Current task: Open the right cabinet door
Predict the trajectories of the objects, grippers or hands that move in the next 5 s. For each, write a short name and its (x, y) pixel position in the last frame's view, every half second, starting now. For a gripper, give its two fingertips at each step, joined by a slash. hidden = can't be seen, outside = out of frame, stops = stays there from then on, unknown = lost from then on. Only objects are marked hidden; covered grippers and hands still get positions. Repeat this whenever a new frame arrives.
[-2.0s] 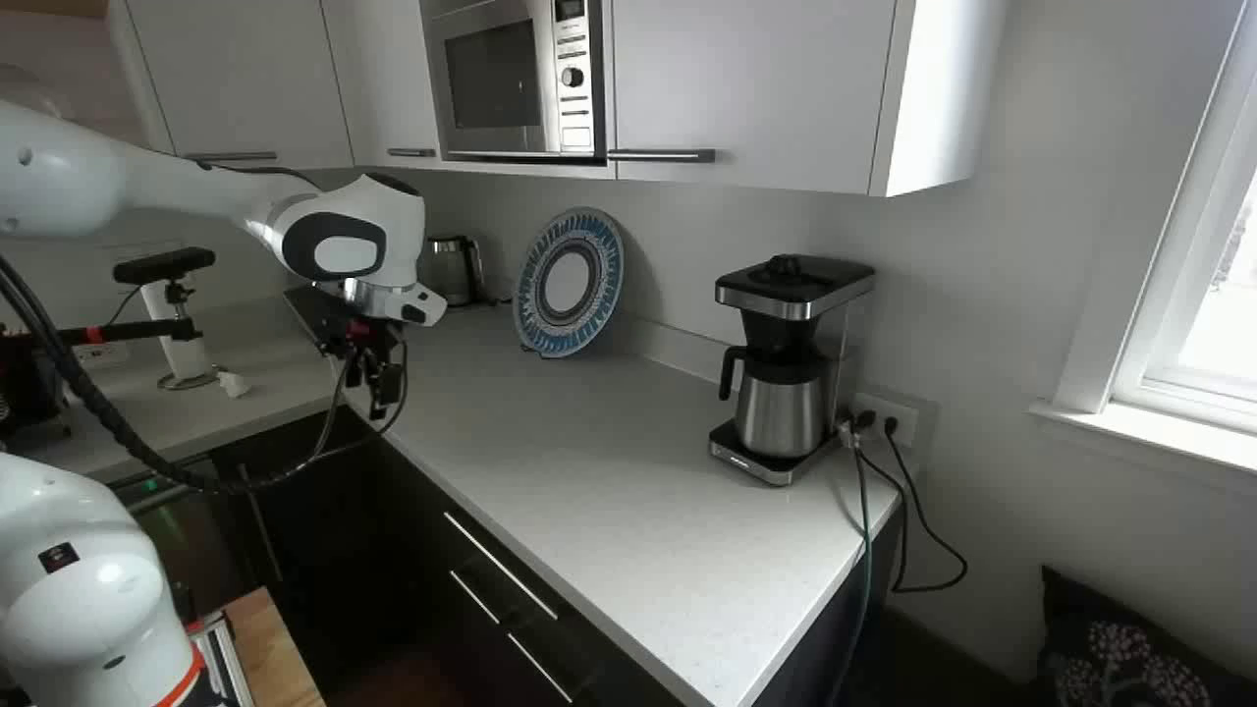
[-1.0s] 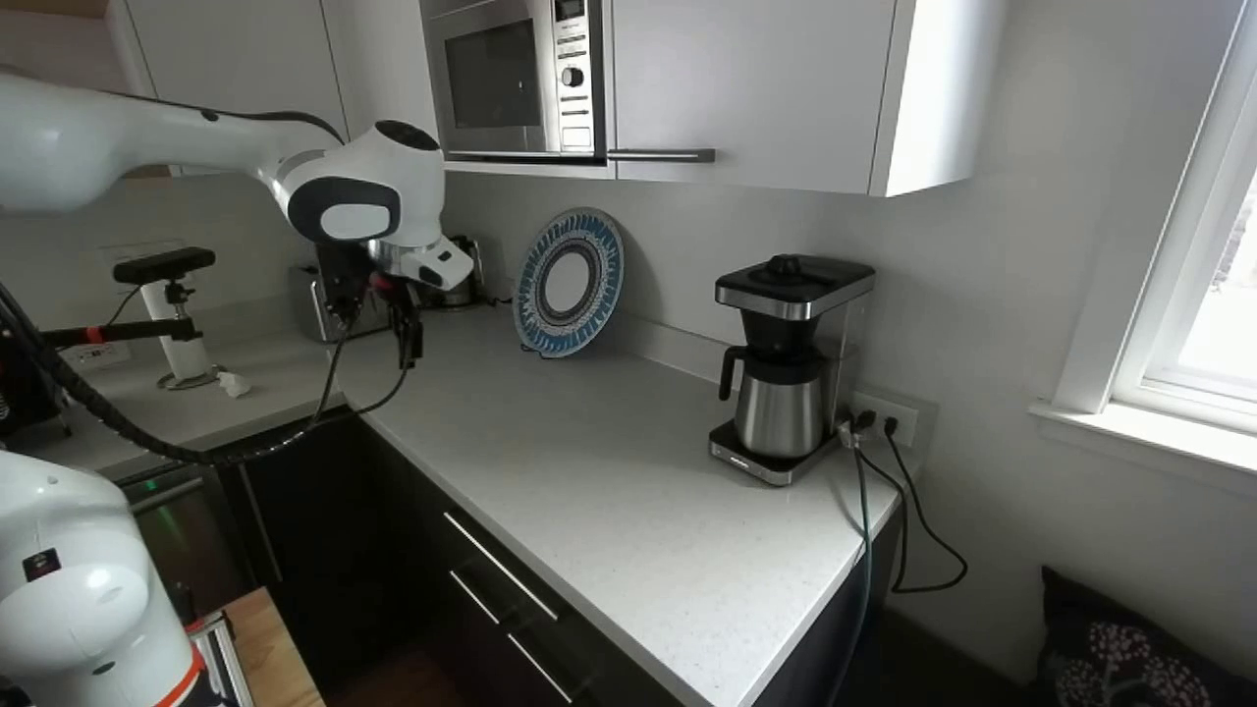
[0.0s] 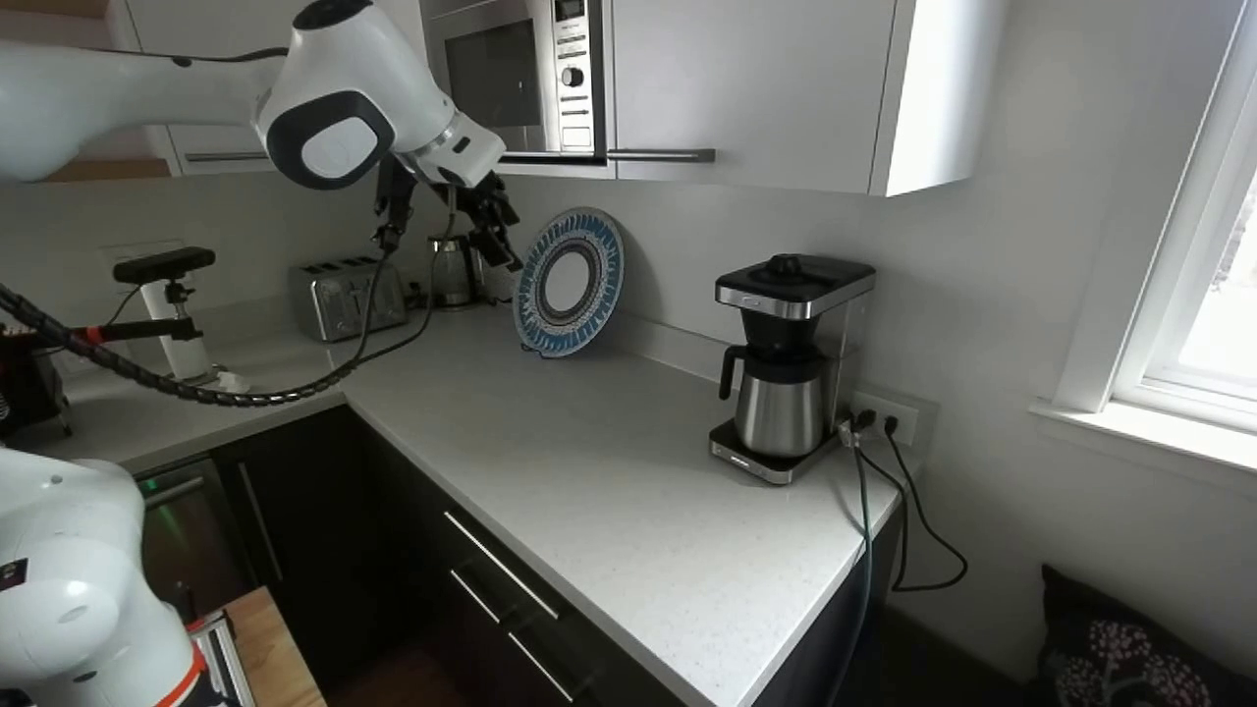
gripper: (519, 269)/(515, 227) (527, 249)/(522, 206) (538, 239)/(537, 193) (568, 220)/(569, 169) (597, 200)/(600, 149) (618, 188)/(625, 136) (629, 190)/(640, 139) (636, 199)/(649, 150) (638, 202)/(652, 155) (638, 198)/(650, 162) (644, 178)/(647, 167)

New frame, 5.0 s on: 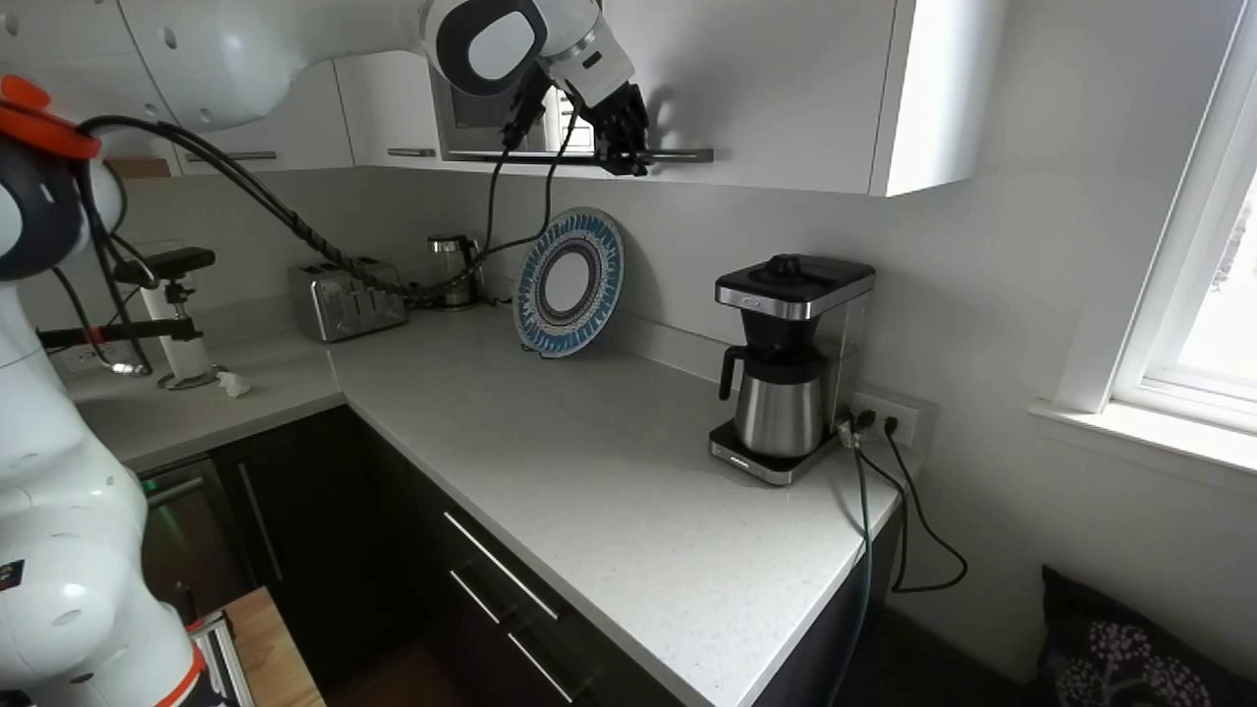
white cabinet door with metal handle: (748, 92) (743, 92) (732, 93) (721, 94) (711, 94) (708, 94) (702, 96) (695, 97) stops
gripper: (644, 178)/(647, 167) (637, 176)/(639, 169) (607, 181)/(608, 174) (589, 187)/(590, 179) (591, 187)/(592, 179) (611, 188)/(611, 180) (641, 191)/(640, 182) (656, 196)/(653, 187) (667, 198)/(663, 188) (684, 200)/(680, 189) (690, 201)/(685, 189)

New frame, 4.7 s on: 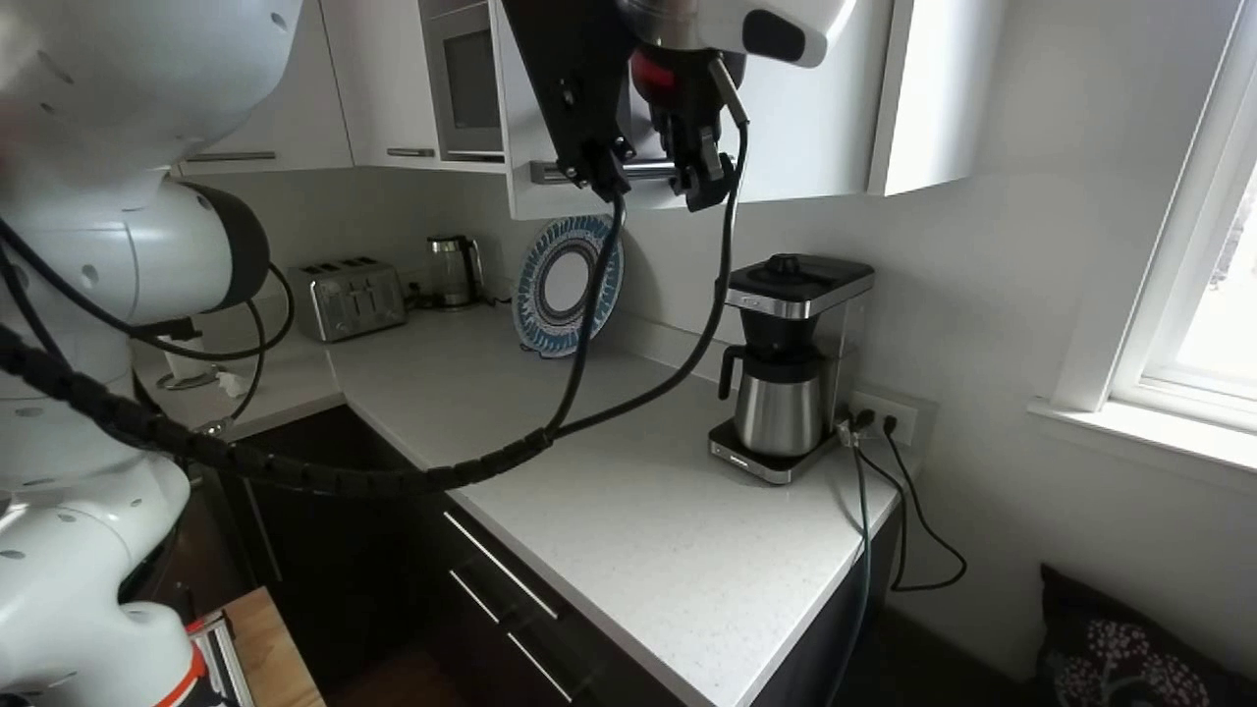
gripper: (687, 200)/(682, 190) (706, 202)/(691, 172) (730, 191)/(691, 117) (739, 178)/(697, 93) (744, 171)/(702, 75) (700, 131)/(661, 32) (602, 129)/(581, 33) (491, 113)/(487, 17) (413, 121)/(414, 30) (403, 105)/(402, 38) (340, 115)/(365, 55)

